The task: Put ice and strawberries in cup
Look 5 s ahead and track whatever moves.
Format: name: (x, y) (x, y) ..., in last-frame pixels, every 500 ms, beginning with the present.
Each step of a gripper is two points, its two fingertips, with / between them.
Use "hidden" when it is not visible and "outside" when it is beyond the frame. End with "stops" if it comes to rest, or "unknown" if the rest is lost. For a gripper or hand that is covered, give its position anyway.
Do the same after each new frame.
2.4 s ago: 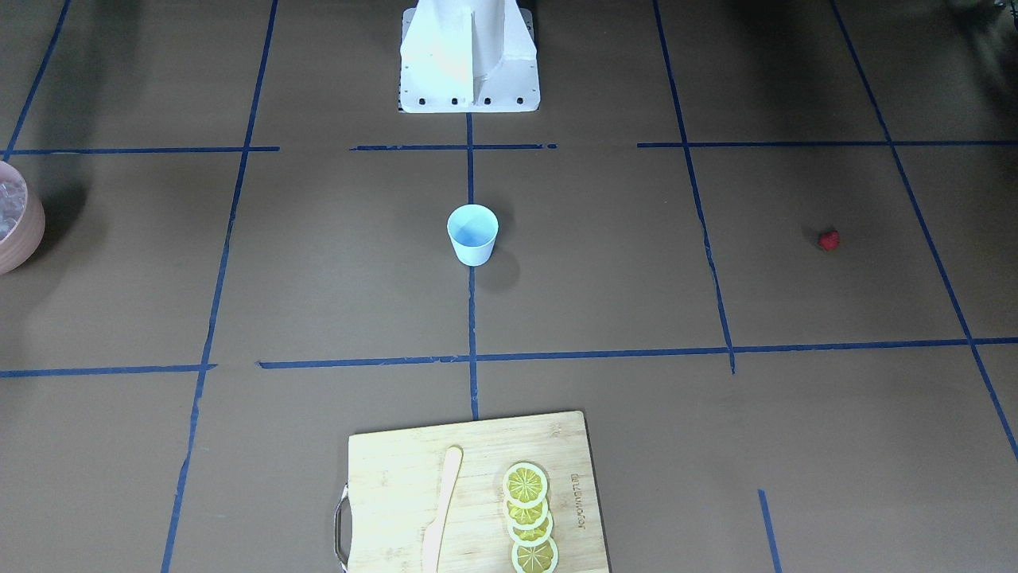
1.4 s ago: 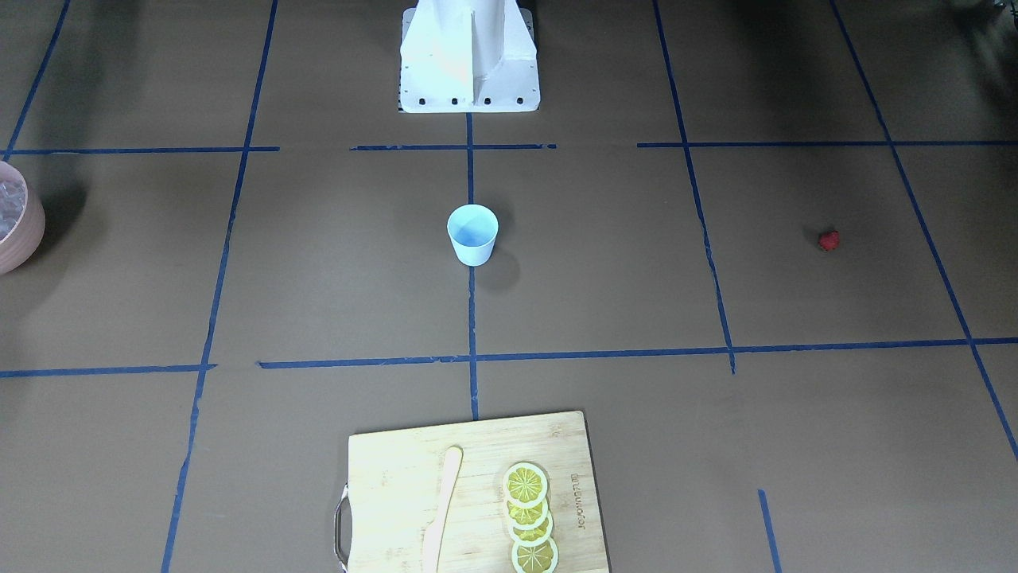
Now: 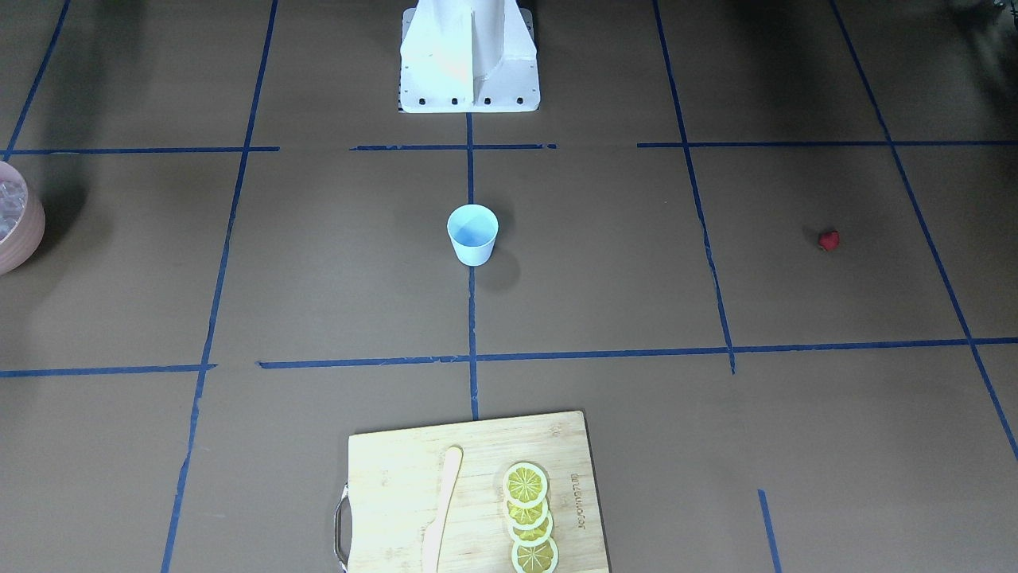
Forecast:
clear ice cube: hidden hidden (121, 279) (209, 257) (335, 226) (448, 199) (462, 204) hidden hidden hidden hidden
black two-finger gripper: outside outside (108, 277)/(135, 274) (197, 256)/(222, 253) (323, 226)/(347, 224) (437, 199)/(460, 198) (452, 204)/(473, 203) (453, 207)/(484, 207) (449, 211)/(493, 211) (372, 210)/(430, 205) (258, 206)/(330, 195)

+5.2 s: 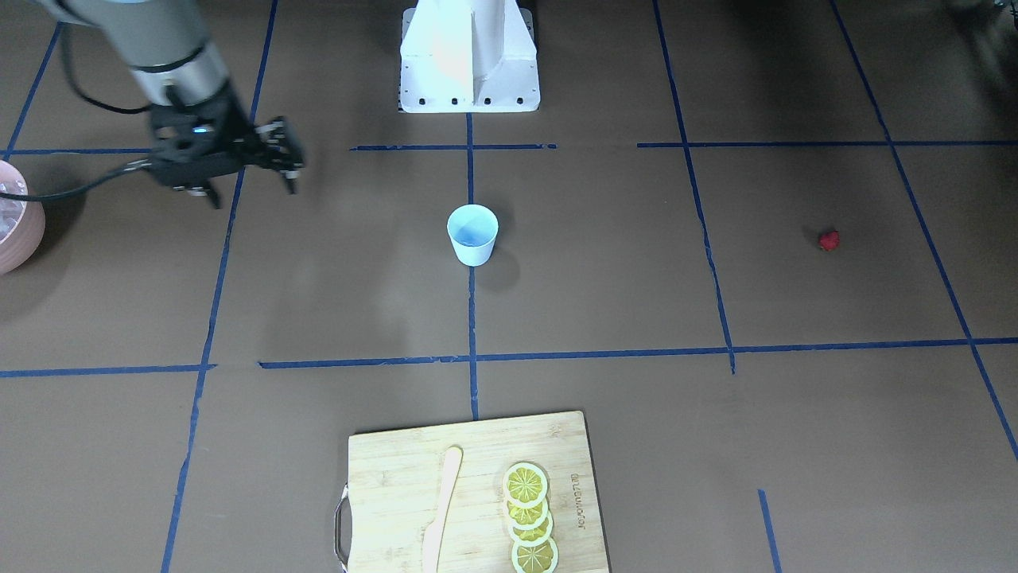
black two-finger gripper: (218, 205)/(294, 191) (28, 179)/(90, 176) outside outside outside outside outside outside outside outside outside

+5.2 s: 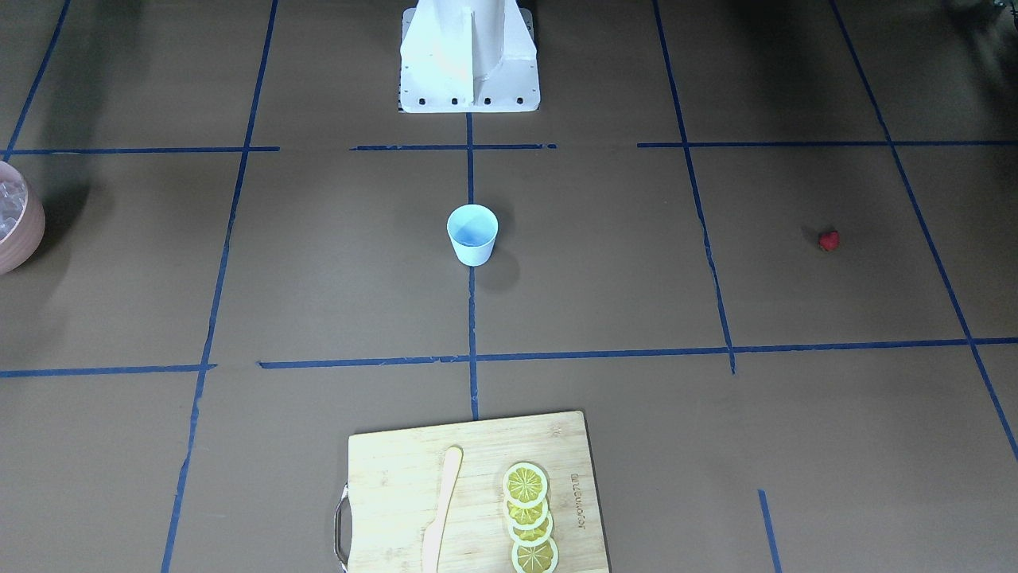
clear ice cube: hidden hidden hidden (286, 210) (321, 210) (386, 211) (450, 211) (473, 223) (477, 241) stops
black two-finger gripper: outside outside outside (275, 209)/(299, 205) (311, 209)/(334, 206) (375, 209)/(397, 208) (440, 210)/(461, 210) (437, 207)/(476, 207) (401, 202)/(468, 202) (301, 210)/(374, 201) outside

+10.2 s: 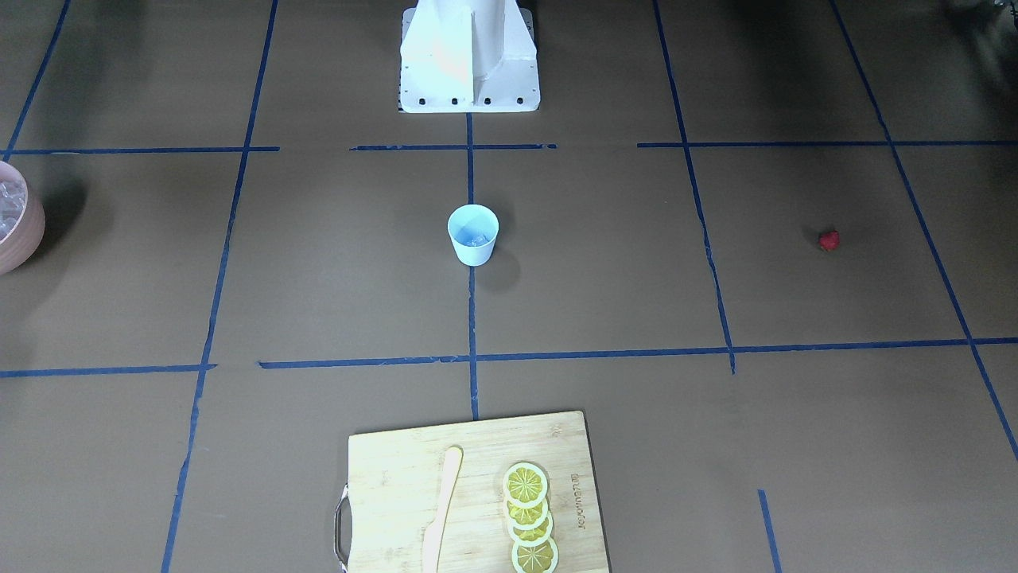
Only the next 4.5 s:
clear ice cube: hidden hidden hidden (197, 233) (371, 214) (439, 215) (457, 224) (475, 234) stops
black two-finger gripper: outside outside outside (183, 230)/(209, 227) (361, 212)/(383, 212) (423, 207)/(454, 207) (433, 206)/(478, 206) (442, 205)/(501, 205) (315, 242)/(387, 234) (169, 283)/(253, 266)

